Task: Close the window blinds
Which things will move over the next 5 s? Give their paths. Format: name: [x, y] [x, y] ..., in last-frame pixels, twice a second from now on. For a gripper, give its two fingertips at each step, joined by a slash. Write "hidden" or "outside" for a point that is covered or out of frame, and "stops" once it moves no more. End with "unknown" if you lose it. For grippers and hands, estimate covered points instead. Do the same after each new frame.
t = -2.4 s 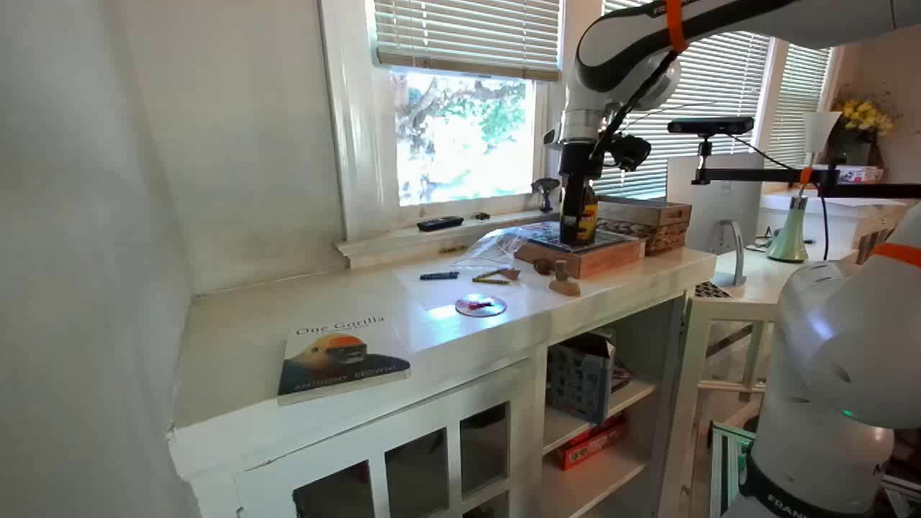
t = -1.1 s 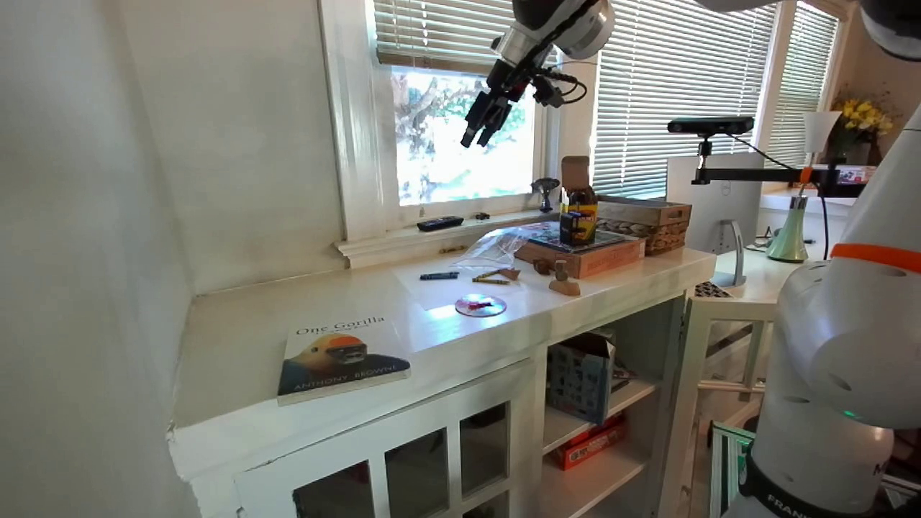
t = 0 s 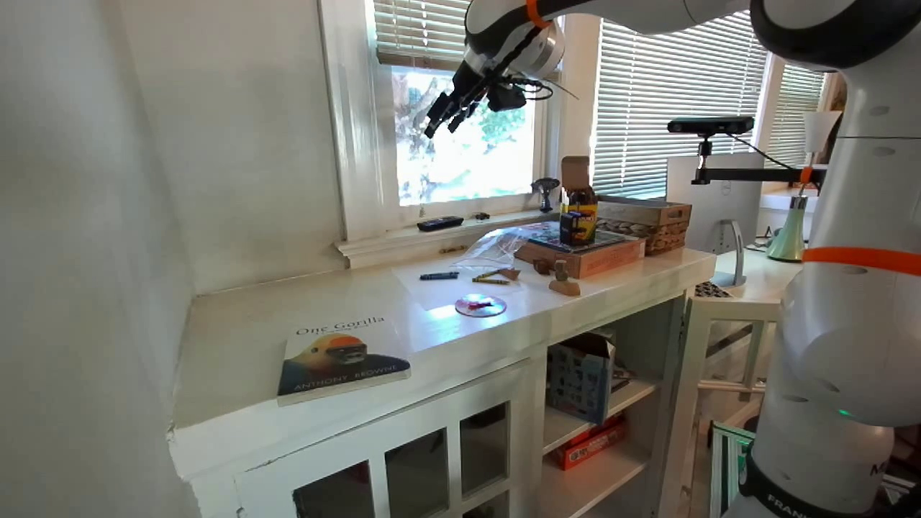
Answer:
thin white pull cord with tassels: [390, 104] [390, 104] [390, 104] [390, 104] [390, 104] [390, 104] [384, 106] [372, 109] [363, 113] [364, 111] [360, 95]
gripper: [449, 132]/[429, 137] [436, 120]/[414, 125] [428, 126]/[406, 129] [411, 128]/[404, 128] [411, 125]/[410, 125] [394, 127]/[394, 127] [383, 122]/[382, 122] [357, 110]/[357, 110] [355, 125]/[355, 125] [357, 117]/[356, 117] [361, 72]/[361, 72]

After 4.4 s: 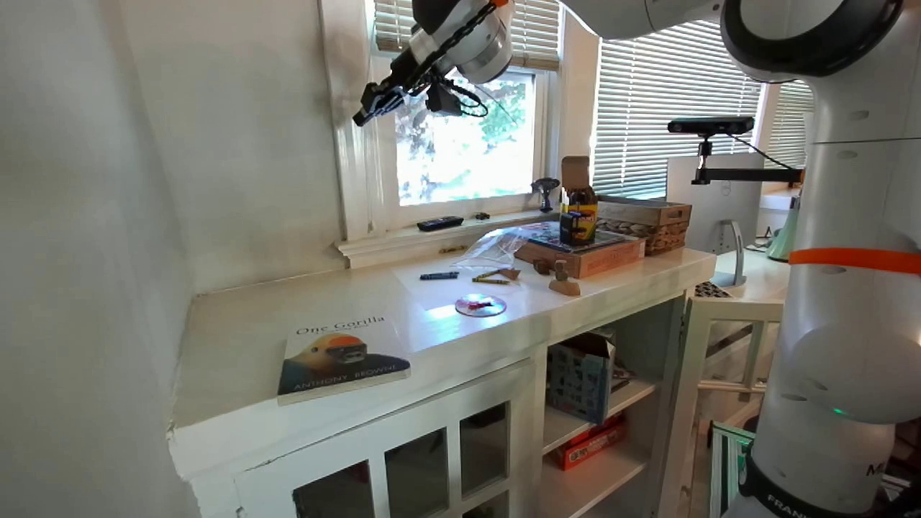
thin white pull cord with tassels: [364, 115] [362, 95] [354, 94] [314, 100] [299, 101] [295, 98] [315, 83] [309, 86] [299, 94] [290, 98] [289, 102]
gripper: [357, 122]/[356, 122] [360, 76]/[359, 76] [344, 74]/[343, 74] [296, 79]/[296, 78] [286, 80]/[285, 80] [281, 78]/[281, 78] [302, 39]/[302, 39] [299, 48]/[298, 48] [284, 72]/[283, 72] [274, 80]/[273, 80] [274, 86]/[273, 86]

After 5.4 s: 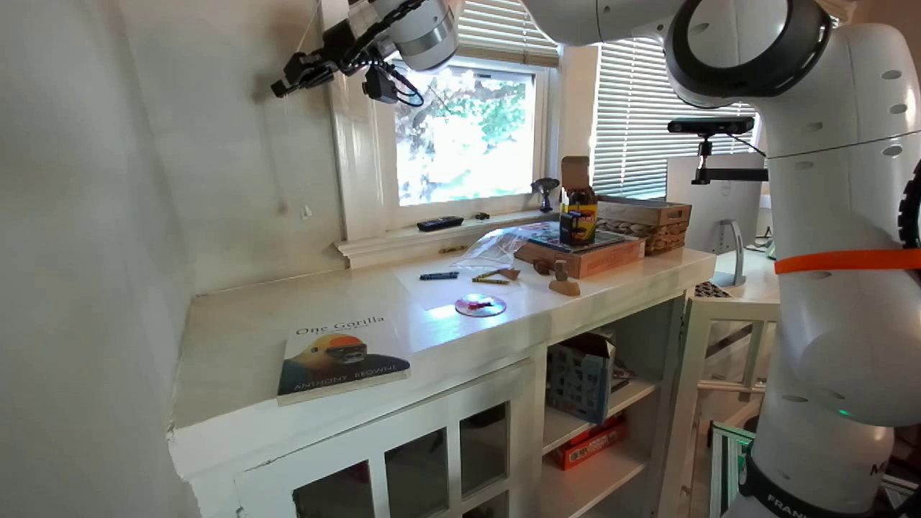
thin white pull cord with tassels: [289, 105] [291, 98] [304, 93] [352, 97] [409, 103] [426, 106] [452, 104] [477, 102] [496, 101] [508, 103] [519, 106]
gripper: [275, 92]/[275, 92] [275, 81]/[275, 81] [283, 66]/[283, 65] [355, 92]/[355, 92] [412, 106]/[412, 107] [422, 116]/[422, 116] [468, 111]/[467, 111] [501, 108]/[501, 109] [500, 108]/[499, 108] [519, 110]/[519, 110] [526, 107]/[525, 107]

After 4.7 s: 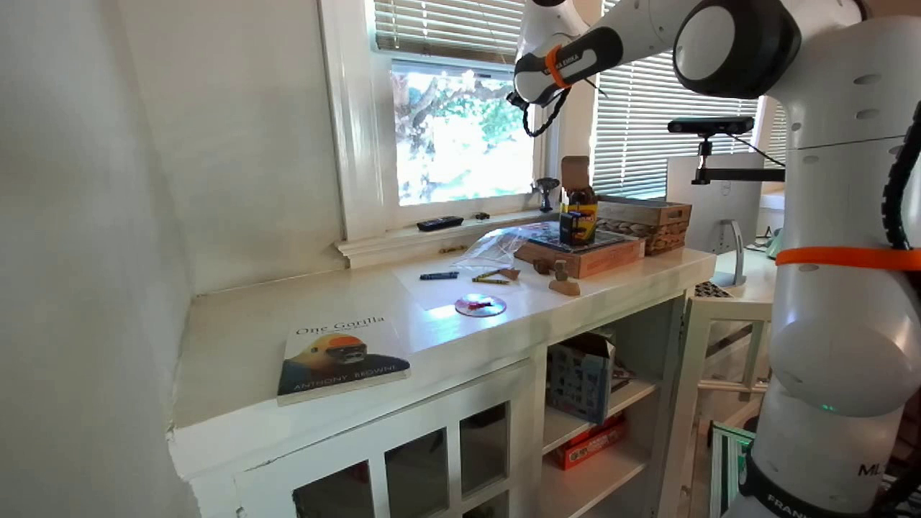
white slatted window blinds: [468, 30] [468, 23] [468, 26] [468, 36] [468, 44] [468, 54] [468, 63] [468, 72] [468, 81] stops
thin white pull cord with tassels: [515, 104] [522, 109] [518, 105] [511, 91] [501, 81] [490, 72] [481, 62] [473, 56] [465, 50] [459, 42] [465, 48]
gripper: [523, 107]/[522, 108] [531, 111]/[531, 112] [526, 109]/[526, 110] [522, 89]/[522, 89] [508, 78]/[507, 78] [492, 61]/[492, 62] [487, 41]/[486, 41] [475, 18]/[475, 18] outside outside outside

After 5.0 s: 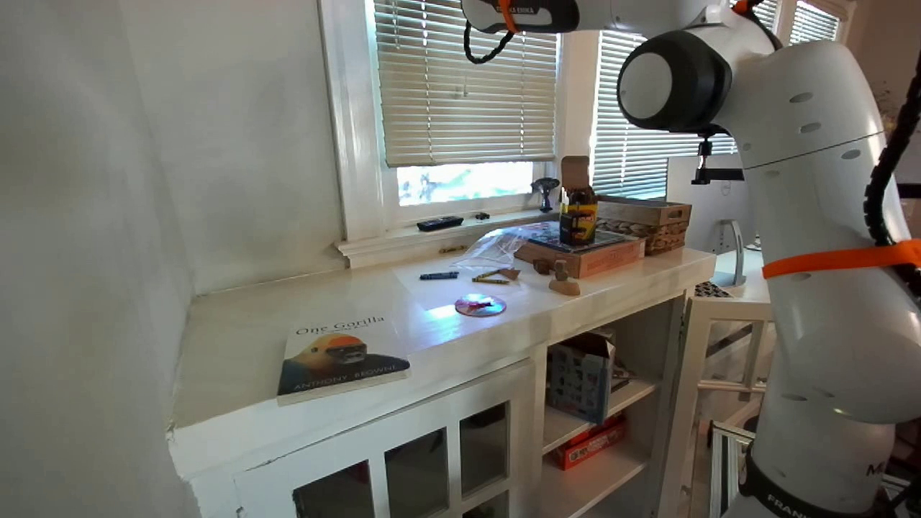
thin white pull cord with tassels: [465, 48] [478, 48] [490, 49] [487, 47] [477, 40] [472, 35] [471, 32] [474, 30] [458, 31] [416, 34] [391, 36]
gripper: outside outside outside outside outside outside outside outside/[468, 9] [494, 14]/[469, 26] [494, 56]/[472, 60] [505, 77]/[485, 76]

